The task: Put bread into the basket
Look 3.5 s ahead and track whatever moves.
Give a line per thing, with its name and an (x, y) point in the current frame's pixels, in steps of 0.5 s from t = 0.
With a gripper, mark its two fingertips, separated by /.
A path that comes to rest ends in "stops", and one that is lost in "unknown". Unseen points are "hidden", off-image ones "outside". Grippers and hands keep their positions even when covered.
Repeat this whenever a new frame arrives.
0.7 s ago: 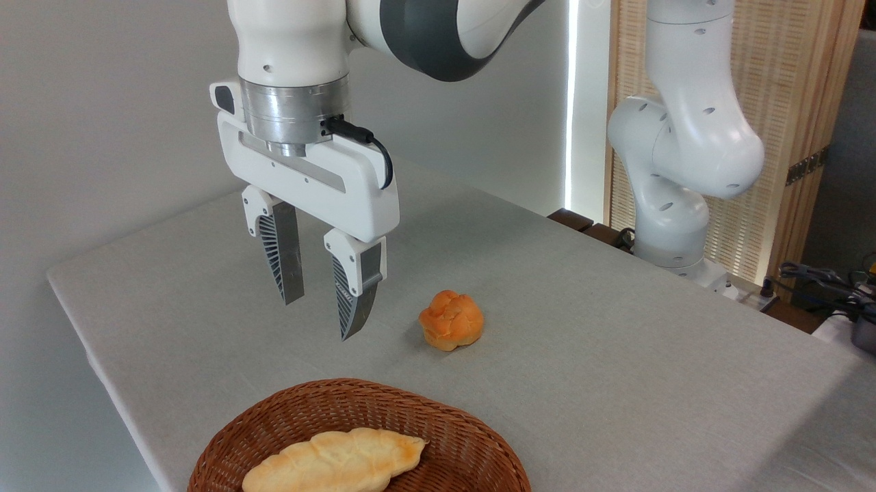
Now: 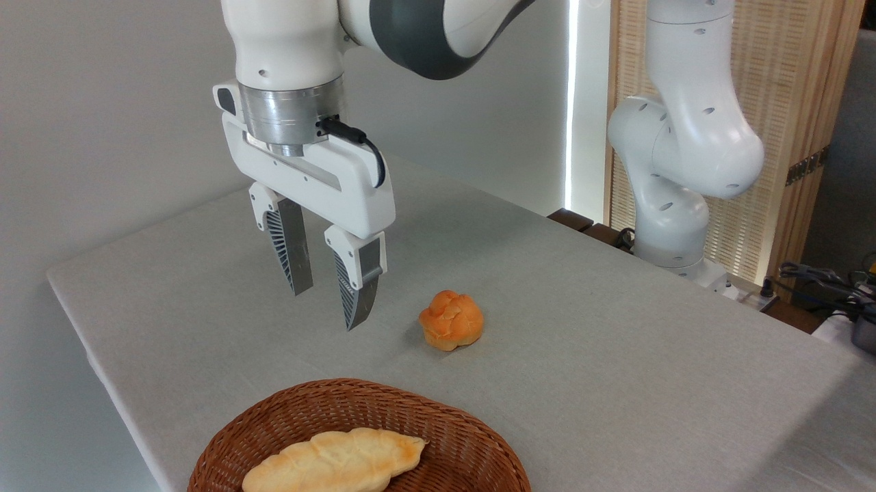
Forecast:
round orange bread roll: (452, 321) (452, 321) (452, 321) (456, 320) (457, 320) (449, 319) (392, 327) (315, 376)
robot gripper: (301, 292)/(353, 328) (359, 305)/(406, 340) (410, 314)/(453, 349) (434, 313)/(472, 343) (438, 316)/(468, 339) (433, 316)/(455, 334) (372, 317)/(393, 336) (294, 359)/(318, 383)

